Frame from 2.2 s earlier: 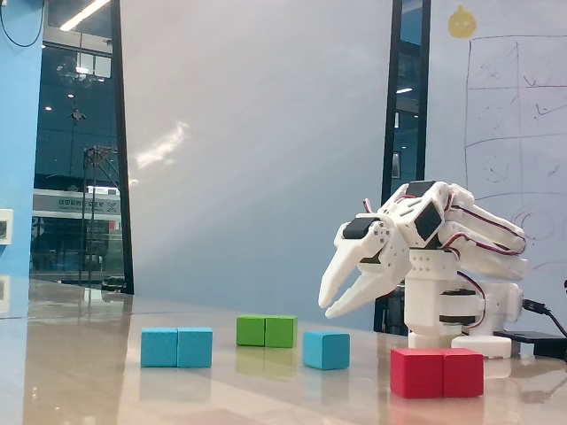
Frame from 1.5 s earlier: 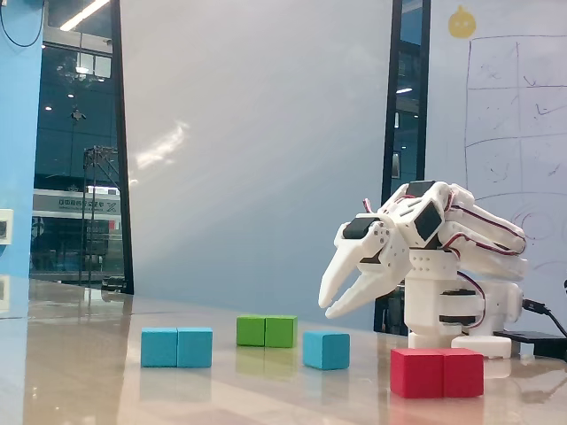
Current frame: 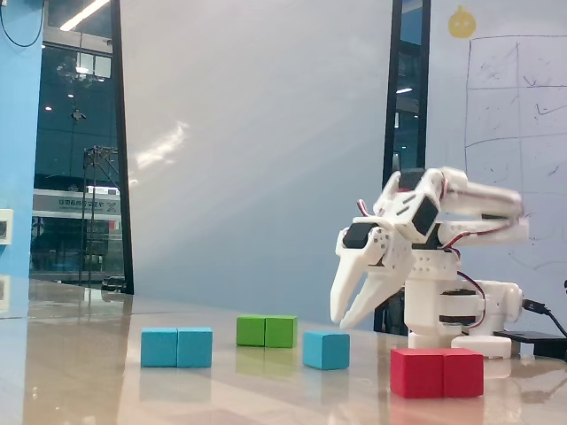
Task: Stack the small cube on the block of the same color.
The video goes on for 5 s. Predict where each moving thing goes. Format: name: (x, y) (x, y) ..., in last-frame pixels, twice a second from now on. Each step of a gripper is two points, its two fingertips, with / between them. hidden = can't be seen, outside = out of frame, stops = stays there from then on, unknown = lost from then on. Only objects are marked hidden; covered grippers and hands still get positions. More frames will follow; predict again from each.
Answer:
gripper: (341, 327)/(338, 325) (314, 274)/(311, 272) (353, 288)/(350, 287) (353, 314)/(350, 314) (341, 315)/(325, 312) (341, 328)/(310, 323) (342, 333)/(311, 329) (331, 337)/(299, 330) (345, 332)/(314, 329) (343, 337)/(311, 334) (346, 351)/(314, 349)

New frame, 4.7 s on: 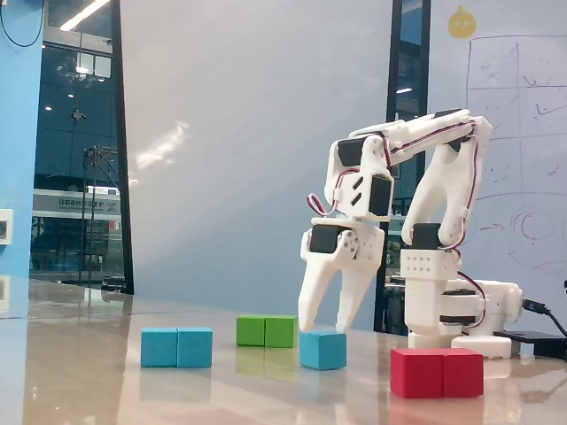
small blue cube: (322, 351) (323, 351) (323, 351) (325, 350) (324, 338) (314, 311) (252, 286) (208, 302) (194, 308) (186, 311) (183, 312)
gripper: (338, 337)/(307, 333) (334, 350)/(301, 345) (331, 349)/(297, 344) (339, 351)/(319, 348) (339, 351)/(319, 348) (328, 312)/(308, 308) (265, 290)/(243, 283) (225, 307)/(201, 302) (201, 304)/(175, 298) (200, 315)/(174, 310) (198, 315)/(170, 309)

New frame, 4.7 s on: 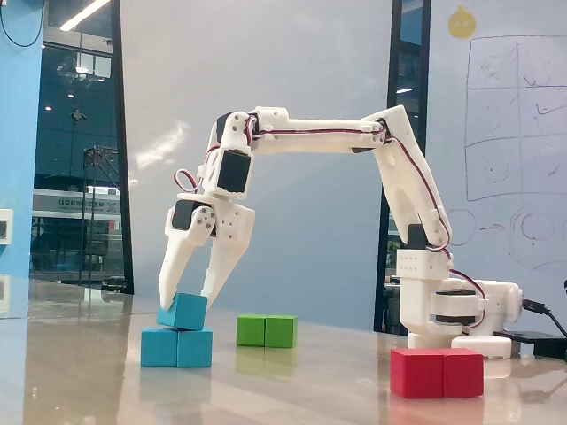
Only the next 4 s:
gripper: (198, 314)/(173, 309) (200, 321)/(164, 315) (199, 320)/(161, 314) (193, 317)/(155, 310) (181, 312)/(145, 304) (215, 275)/(209, 273) (271, 271)/(271, 271) (326, 300)/(326, 300) (327, 311)/(327, 311)

